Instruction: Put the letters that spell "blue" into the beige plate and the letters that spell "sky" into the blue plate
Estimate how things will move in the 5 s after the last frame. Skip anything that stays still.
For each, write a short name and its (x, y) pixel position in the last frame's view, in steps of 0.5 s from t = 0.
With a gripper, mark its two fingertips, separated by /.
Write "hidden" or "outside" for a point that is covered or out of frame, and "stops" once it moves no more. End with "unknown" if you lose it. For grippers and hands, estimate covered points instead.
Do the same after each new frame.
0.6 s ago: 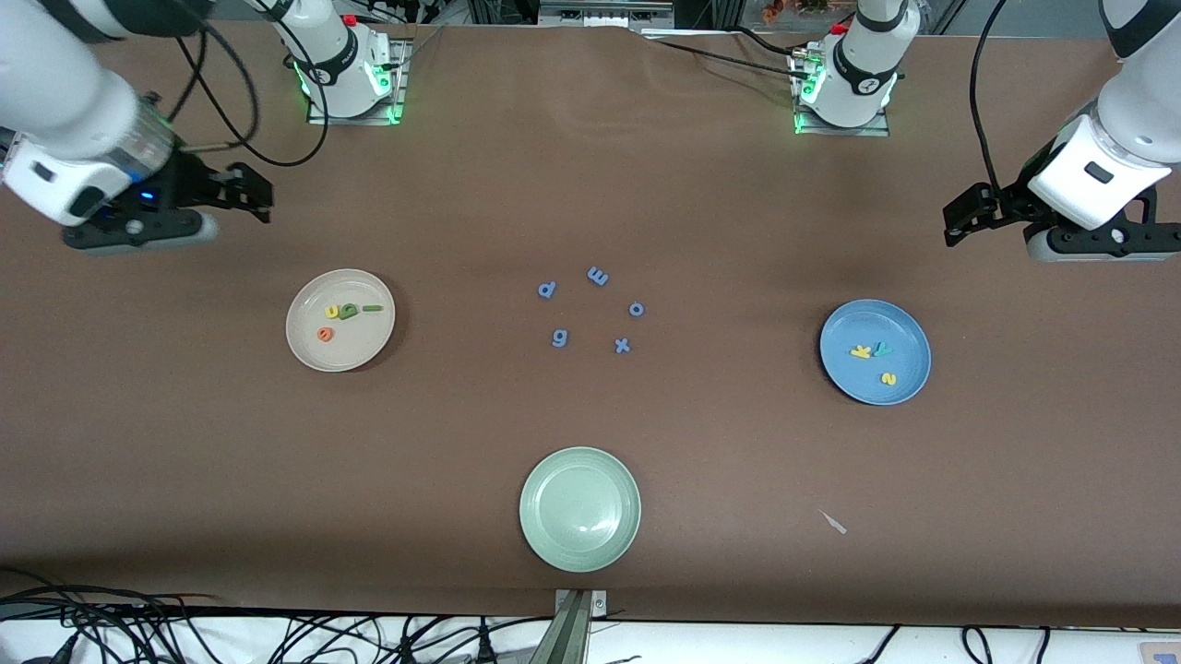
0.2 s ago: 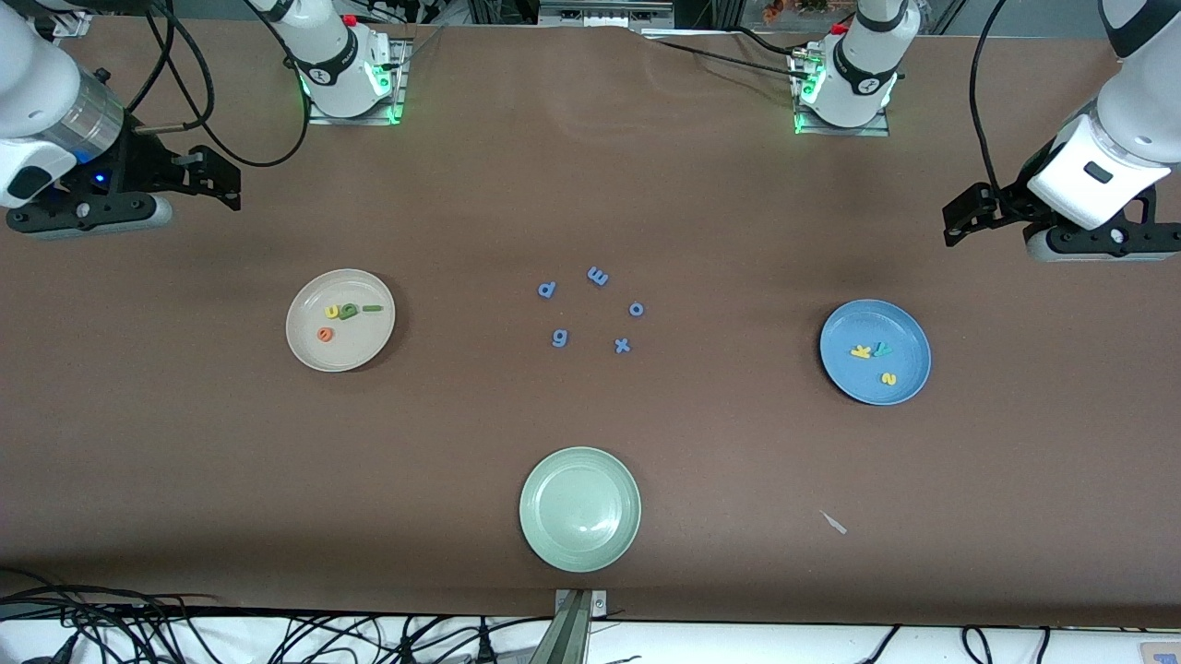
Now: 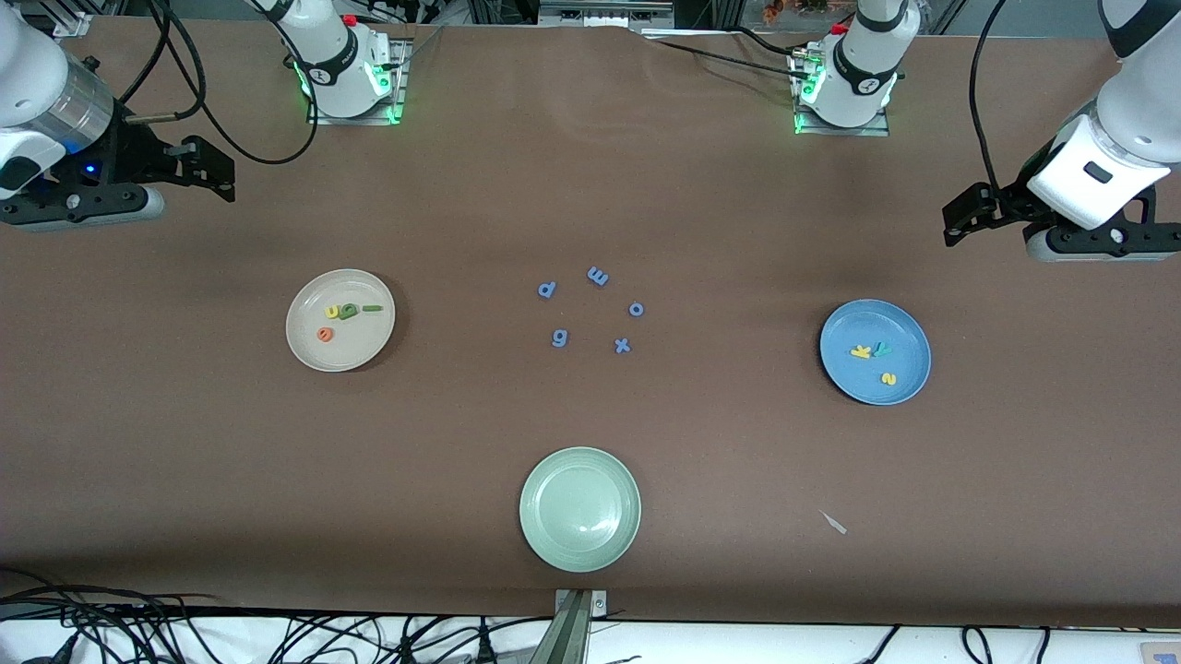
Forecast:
robot's right gripper: (154, 204)/(229, 196) (149, 203)/(222, 195) (142, 201)/(216, 193) (144, 215)/(218, 208) (141, 238)/(215, 231) stops

